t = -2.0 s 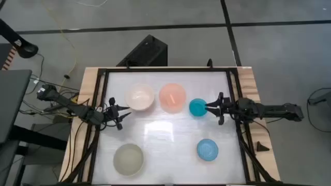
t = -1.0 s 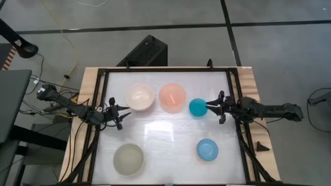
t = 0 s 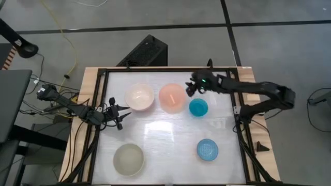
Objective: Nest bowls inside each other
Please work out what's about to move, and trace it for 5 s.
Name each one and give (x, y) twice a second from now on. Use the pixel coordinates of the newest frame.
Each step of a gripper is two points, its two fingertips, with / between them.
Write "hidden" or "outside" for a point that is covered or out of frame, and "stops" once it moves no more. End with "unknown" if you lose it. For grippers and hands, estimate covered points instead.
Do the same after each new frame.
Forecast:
peach bowl: (172, 97) (172, 97) (168, 93) (164, 88) (156, 84) (141, 91) (139, 95) stops
right gripper: (186, 83)/(188, 87) (180, 86)/(185, 88) (177, 83)/(180, 85) (174, 80)/(176, 82) (167, 77)/(168, 78) (151, 82)/(152, 83) (147, 86)/(148, 87) (146, 86)/(148, 87) (146, 87)/(150, 85) stops

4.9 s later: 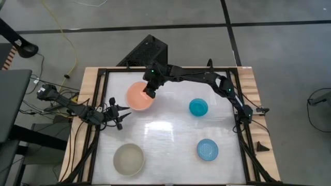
gray-beige bowl: (129, 160) (129, 160) (129, 160) (129, 160) (129, 160) (130, 159) (136, 157) (138, 136) (138, 111) (139, 90) (140, 92)
right gripper: (147, 86)/(153, 84) (148, 87)/(154, 85) (145, 91)/(149, 94) (145, 141)/(149, 142) (141, 170)/(146, 172) (142, 166)/(144, 167) (147, 165)/(148, 166) (147, 144)/(149, 146) (146, 119)/(148, 120) (146, 99)/(147, 100) (146, 100)/(147, 101)

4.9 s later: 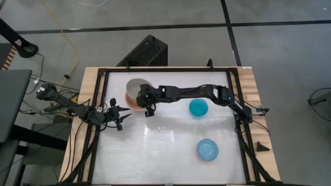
right gripper: (146, 100)/(147, 101) (146, 101)/(147, 102) (144, 101)/(147, 103) (143, 103)/(147, 106) (142, 107)/(145, 110) (138, 108)/(139, 112) (138, 111)/(139, 116) (150, 118)/(151, 122) (178, 120)/(180, 123) (202, 126)/(205, 129) (211, 139)/(214, 143)

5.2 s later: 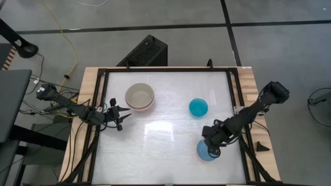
light blue patterned bowl: (207, 150) (207, 150) (201, 149) (178, 127) (152, 104) (140, 94) (139, 95) stops
right gripper: (209, 141)/(212, 145) (206, 142)/(207, 144) (201, 139)/(202, 141) (181, 118)/(182, 120) (158, 96)/(159, 97) (147, 87)/(148, 88) (145, 88)/(147, 89) (144, 89)/(148, 87) (145, 86)/(150, 84) (167, 91)/(170, 92) (178, 97)/(180, 100)

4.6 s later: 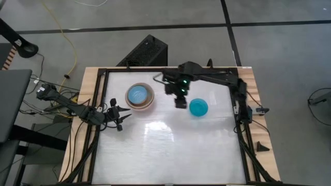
small teal bowl: (199, 107) (199, 106) (199, 104) (199, 103) (199, 101) (200, 100) (199, 99) (198, 100) (182, 97) (155, 92) (137, 91)
right gripper: (172, 92)/(175, 95) (180, 98)/(182, 101) (188, 104)/(189, 108) (195, 110)/(196, 115) (195, 107)/(196, 111) (195, 103)/(196, 108) (196, 103)/(197, 106) (197, 104)/(199, 106) (182, 103)/(184, 105) (156, 101)/(156, 103) (139, 99)/(140, 100)

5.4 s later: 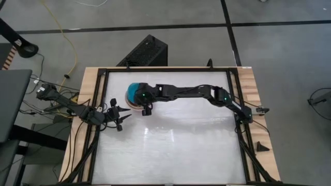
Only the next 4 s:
right gripper: (141, 99)/(142, 101) (144, 98)/(145, 100) (144, 98)/(145, 100) (143, 97)/(146, 100) (142, 96)/(145, 100) (146, 96)/(148, 100) (169, 99)/(170, 103) (192, 109)/(193, 113) (205, 113)/(206, 116)

